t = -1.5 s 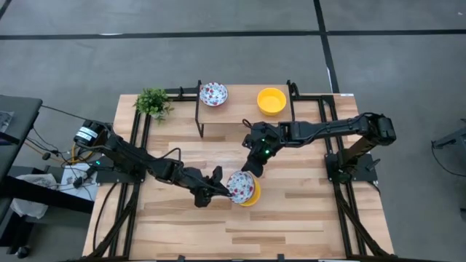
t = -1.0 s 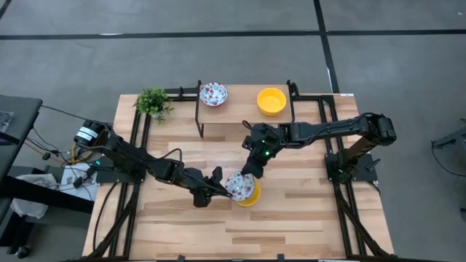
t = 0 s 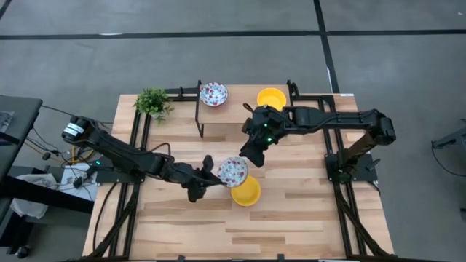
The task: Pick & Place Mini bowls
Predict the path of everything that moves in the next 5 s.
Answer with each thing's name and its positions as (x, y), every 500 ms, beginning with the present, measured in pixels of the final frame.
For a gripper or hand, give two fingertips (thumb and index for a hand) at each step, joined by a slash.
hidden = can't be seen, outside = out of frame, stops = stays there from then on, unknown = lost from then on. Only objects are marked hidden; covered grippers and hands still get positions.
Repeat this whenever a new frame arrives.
floral patterned mini bowl: (232, 172) (227, 160) (222, 149) (217, 130) (214, 110) (210, 91) (210, 86) (212, 85) (211, 87) stops
robot's left gripper: (222, 183)/(222, 183) (213, 171)/(213, 171) (212, 161)/(212, 161) (204, 150)/(204, 150) (203, 130)/(203, 130) (205, 103)/(205, 103) (208, 94)/(208, 94) (208, 98)/(208, 99) (207, 100)/(207, 100) stops
robot's right gripper: (240, 156)/(241, 152) (245, 151)/(246, 147) (257, 148)/(259, 144) (249, 162)/(252, 157) (246, 161)/(248, 157) (245, 140)/(248, 136) stops

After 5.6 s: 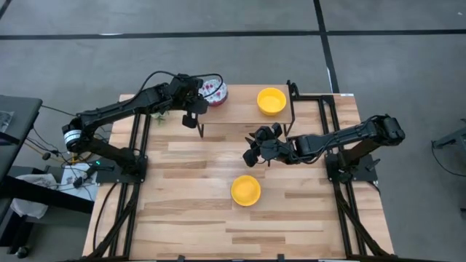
robot's left gripper: (208, 103)/(208, 103) (208, 102)/(207, 103) (208, 102)/(208, 104) (208, 101)/(207, 104) (208, 100)/(207, 105) (202, 95)/(202, 101) (171, 64)/(177, 69) (174, 68)/(179, 73) (202, 132)/(201, 140) (213, 150)/(210, 156) (206, 180)/(202, 186)
robot's right gripper: (246, 138)/(249, 135) (245, 138)/(248, 134) (245, 138)/(248, 134) (245, 137)/(248, 134) (245, 137)/(248, 134) (245, 137)/(248, 134) (245, 136)/(248, 133) (234, 119)/(237, 115) (248, 133)/(250, 128) (262, 162)/(265, 158) (260, 184)/(263, 181)

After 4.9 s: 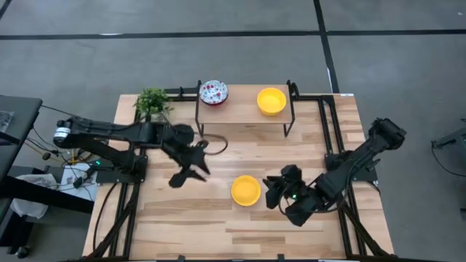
yellow mini bowl: (246, 191) (246, 191) (246, 191) (246, 191) (246, 191) (246, 191) (246, 192) (246, 193) (249, 193) (251, 177) (259, 134)
robot's left gripper: (210, 174)/(206, 180) (202, 185)/(200, 191) (202, 185)/(200, 191) (204, 185)/(202, 191) (204, 185)/(202, 191) (205, 185)/(202, 191) (205, 185)/(203, 191) (205, 185)/(203, 191) (205, 185)/(203, 191) (205, 185)/(203, 191) (207, 179)/(205, 185)
robot's right gripper: (263, 180)/(266, 177) (253, 189)/(256, 186) (254, 183)/(256, 179) (253, 180)/(255, 176) (252, 180)/(254, 176) (252, 182)/(254, 179) (253, 181)/(253, 181) (250, 180)/(251, 180) (253, 179)/(253, 179) (253, 165)/(253, 165) (262, 121)/(262, 121)

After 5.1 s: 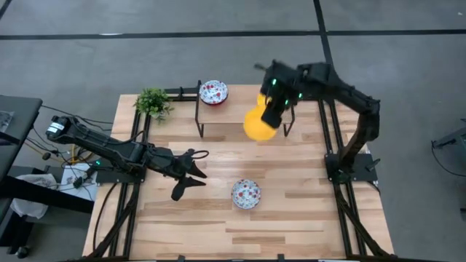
yellow mini bowl: (261, 124) (275, 94) (277, 91) (274, 95) (274, 98) (273, 99) stops
hand on the right: outside outside outside outside outside outside outside (332, 244)/(338, 239) (327, 249)/(332, 242) (322, 255)/(330, 251) outside
robot's left gripper: (207, 179)/(206, 184) (209, 171)/(208, 177) (209, 167)/(209, 173) stops
robot's right gripper: (266, 112)/(266, 112) (284, 82)/(284, 82) (283, 82)/(283, 82) (278, 86)/(278, 86) (279, 86)/(279, 86) (278, 88)/(279, 86) (278, 82)/(279, 79) (293, 58)/(293, 58) (291, 65)/(291, 65) (293, 62)/(293, 62) (277, 66)/(277, 66)

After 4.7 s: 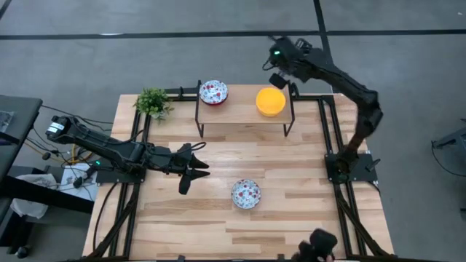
robot's left gripper: (210, 168)/(210, 174) (210, 168)/(210, 174) (210, 169)/(209, 175) (209, 172)/(209, 178) (223, 175)/(222, 182) (225, 168)/(225, 174) (221, 169)/(222, 173) (223, 172)/(224, 178) (232, 170)/(235, 177) (237, 175)/(237, 183) (237, 178)/(238, 185)
robot's right gripper: (287, 61)/(287, 61) (280, 75)/(280, 75) (277, 122)/(277, 122) (278, 172)/(278, 172) (276, 187)/(276, 187) (267, 191)/(267, 190) (265, 188)/(265, 187) (264, 185)/(264, 182) (263, 184)/(264, 180) (264, 181)/(265, 178) (262, 179)/(262, 175)

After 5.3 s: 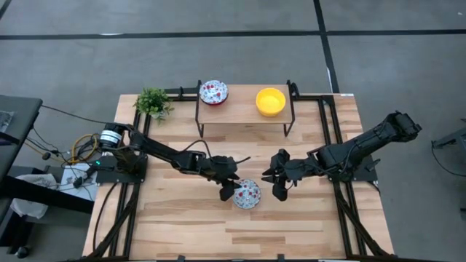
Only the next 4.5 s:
floral patterned mini bowl: (246, 194) (246, 194) (245, 193) (244, 193) (244, 195) (241, 197) (236, 193) (233, 191) stops
robot's left gripper: (239, 180)/(241, 187) (238, 180)/(239, 187) (234, 180)/(236, 186) (234, 181)/(236, 186) (236, 183)/(236, 184) (236, 185)/(236, 185) (231, 181)/(231, 181) (226, 179)/(226, 179) (225, 177)/(226, 178) (225, 171)/(226, 179)
robot's right gripper: (262, 179)/(262, 175) (262, 178)/(263, 175) (262, 178)/(263, 174) (262, 179)/(263, 175) (262, 179)/(263, 175) (262, 179)/(263, 176) (262, 179)/(263, 176) (262, 195)/(261, 191) (257, 190)/(257, 186) (257, 191)/(257, 187)

